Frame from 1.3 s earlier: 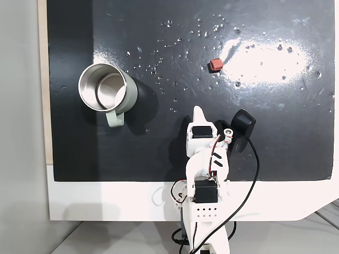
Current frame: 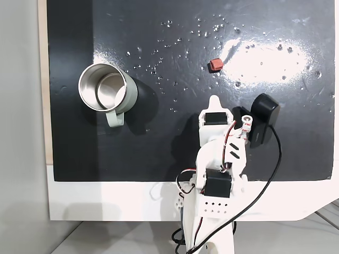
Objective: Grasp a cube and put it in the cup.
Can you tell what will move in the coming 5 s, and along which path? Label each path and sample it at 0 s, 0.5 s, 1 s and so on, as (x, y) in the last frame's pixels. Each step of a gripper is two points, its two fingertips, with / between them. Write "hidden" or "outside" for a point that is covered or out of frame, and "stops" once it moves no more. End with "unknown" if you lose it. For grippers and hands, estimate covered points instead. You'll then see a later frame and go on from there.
gripper: (217, 97)/(217, 97) (217, 73)/(217, 73) (216, 67)/(216, 67) (218, 66)/(218, 58) (218, 72)/(217, 53) (218, 75)/(216, 57) (218, 75)/(218, 68) (220, 73)/(220, 67) (222, 62)/(222, 55) (180, 57)/(178, 49) (113, 79)/(109, 73)

